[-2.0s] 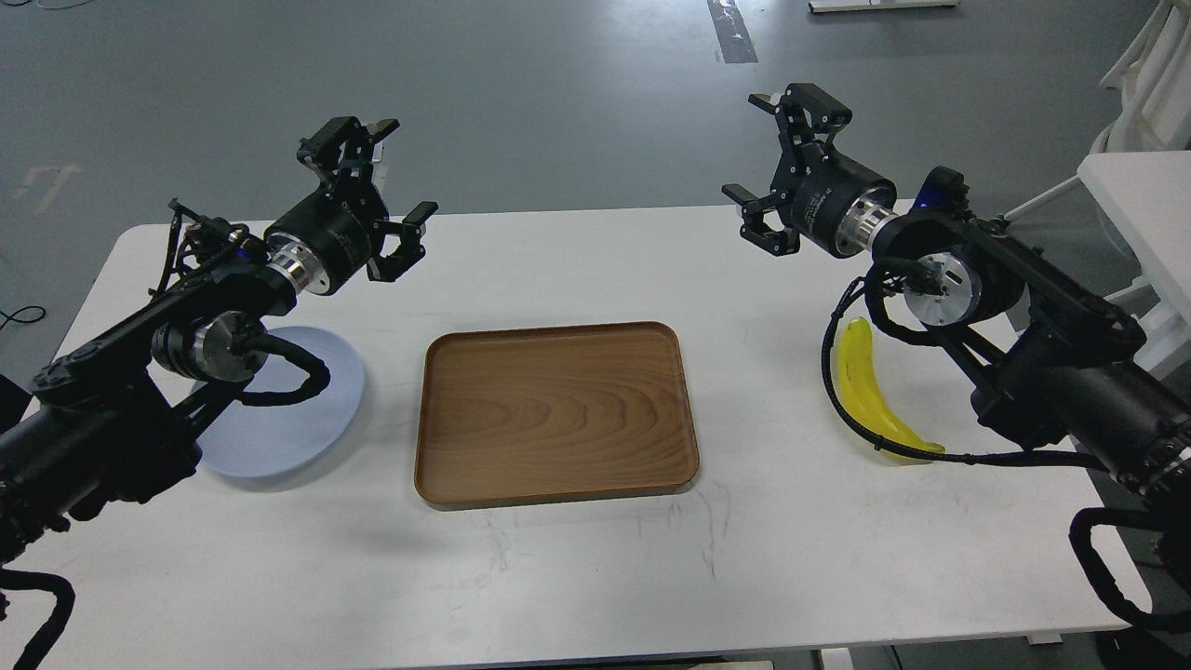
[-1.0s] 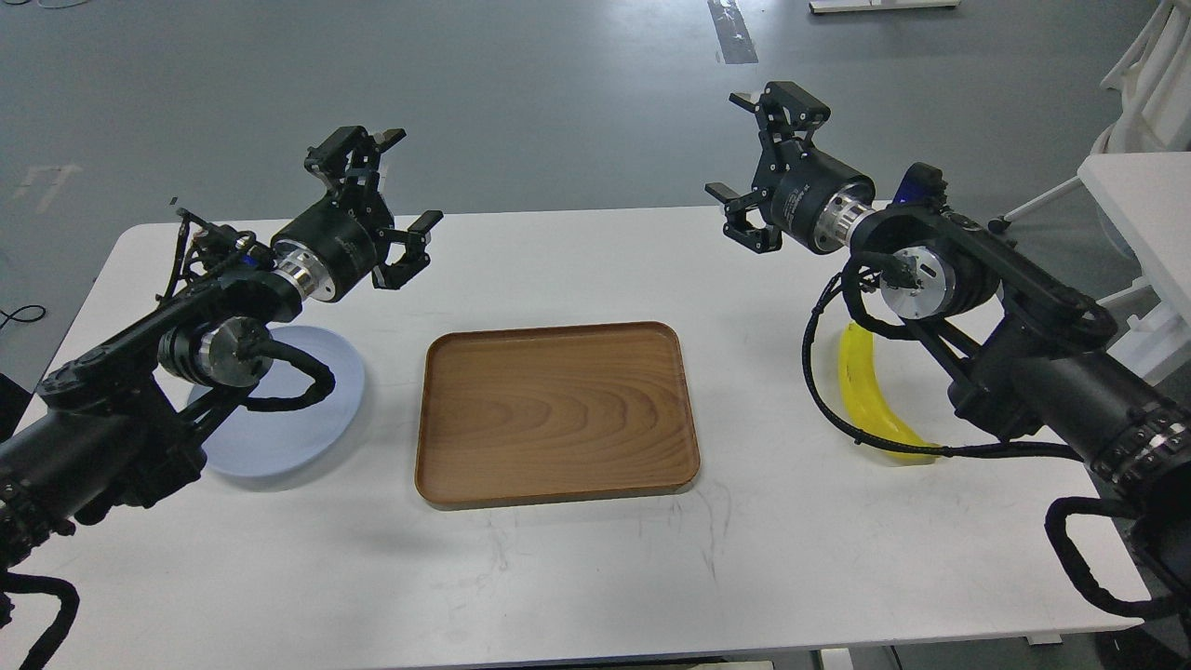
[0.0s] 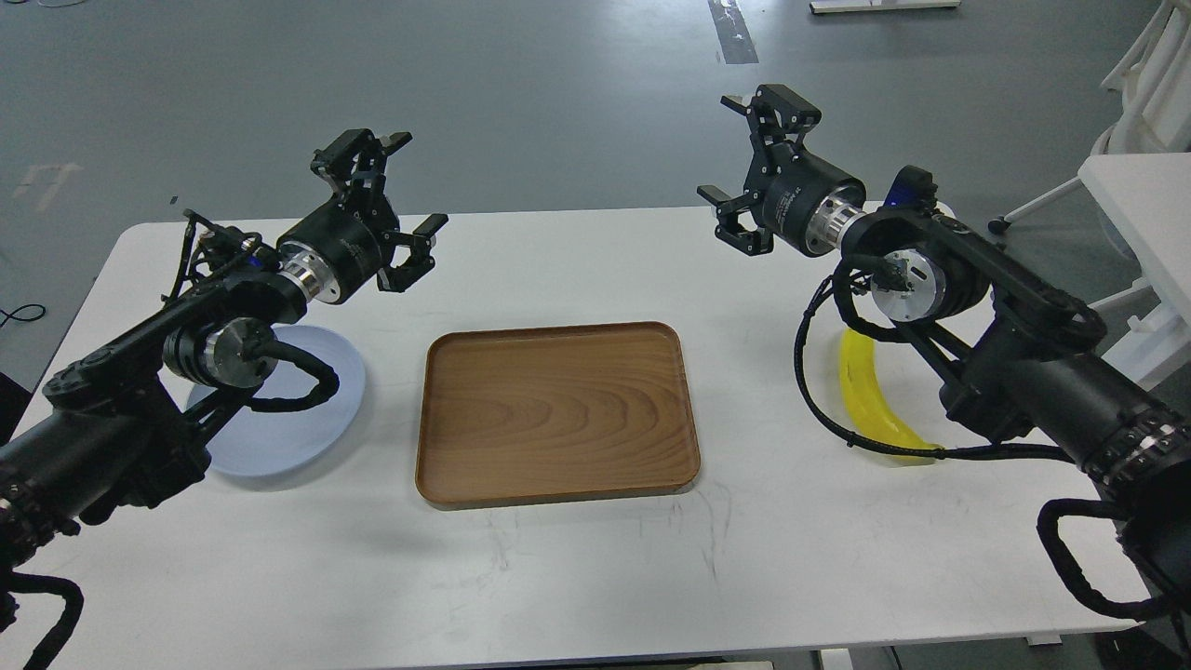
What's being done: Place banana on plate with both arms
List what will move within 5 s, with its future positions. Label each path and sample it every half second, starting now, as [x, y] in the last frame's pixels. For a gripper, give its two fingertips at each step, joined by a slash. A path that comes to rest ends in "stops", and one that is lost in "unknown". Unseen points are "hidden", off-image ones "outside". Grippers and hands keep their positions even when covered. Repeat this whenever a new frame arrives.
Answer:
robot's left gripper: [399, 130]/[437, 204] [398, 130]/[436, 205] [411, 148]/[442, 224] [425, 153]/[428, 225] [386, 160]/[347, 203] [311, 243]/[255, 268] [244, 329]/[188, 348] [238, 366]/[187, 382] [212, 387]/[187, 395] [202, 408]/[202, 408] [196, 380]/[196, 380]
robot's right gripper: [728, 101]/[703, 183] [728, 103]/[704, 185] [724, 104]/[702, 186] [717, 113]/[695, 194] [722, 113]/[700, 195] [739, 142]/[717, 220] [756, 136]/[731, 214] stops

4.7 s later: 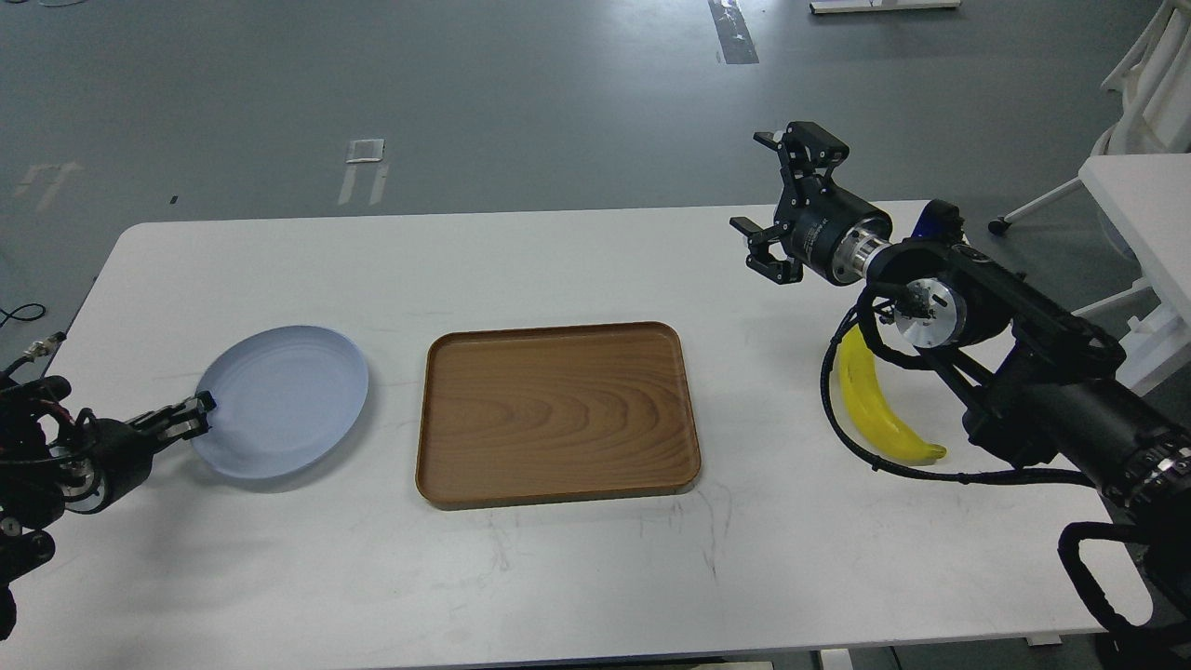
light blue plate: [279, 402] [281, 361] [407, 337] [532, 380] [570, 395] [592, 403] [592, 413] stops
robot's left gripper: [205, 406]/[205, 406] [206, 337]/[206, 337] [367, 287]/[367, 287] [476, 324]/[476, 324] [525, 338]/[525, 338] [559, 348]/[515, 333] [502, 166]/[465, 197] [401, 81]/[417, 162] [401, 97]/[419, 178] [406, 112]/[421, 192] [400, 116]/[416, 194]
robot's right gripper: [760, 137]/[736, 215] [762, 136]/[737, 214] [769, 132]/[744, 210] [782, 131]/[757, 209] [791, 127]/[765, 205] [805, 121]/[778, 200] [794, 115]/[770, 195] [769, 174]/[798, 224] [823, 261]/[872, 286] [870, 330]/[929, 336] [867, 353]/[925, 356]

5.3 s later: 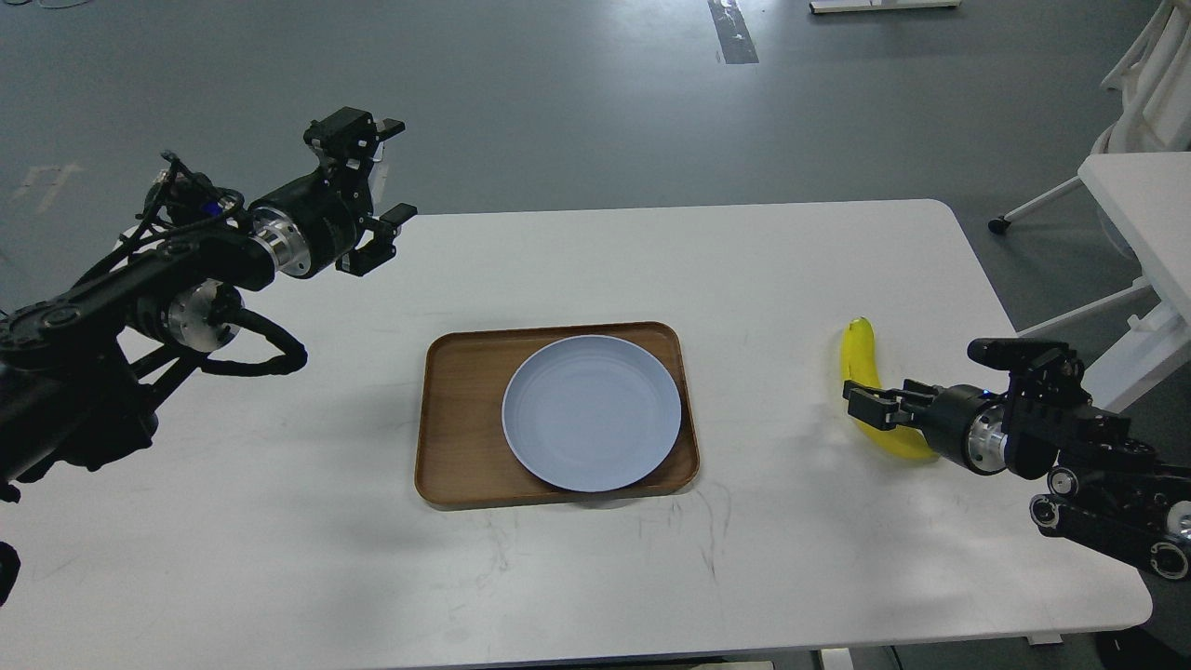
yellow banana: [878, 400] [865, 370] [815, 301] [651, 292] [594, 342] [606, 375] [571, 426] stops
robot's left gripper: [392, 116]/[408, 194] [385, 114]/[401, 193] [390, 114]/[407, 192] [385, 109]/[402, 188] [386, 108]/[404, 186] [380, 106]/[399, 185] [380, 107]/[398, 186] [385, 108]/[403, 187] [402, 112]/[421, 191] [401, 128]/[429, 205] [411, 132]/[438, 210]
robot's right gripper: [847, 388]/[900, 388] [858, 390]/[858, 390] [802, 301]/[802, 301] [638, 313]/[638, 313] [587, 363]/[587, 363] [611, 396]/[620, 389] [579, 422]/[626, 386] [612, 267]/[665, 256] [750, 37]/[741, 121] [785, 62]/[753, 149] [781, 71]/[752, 158]

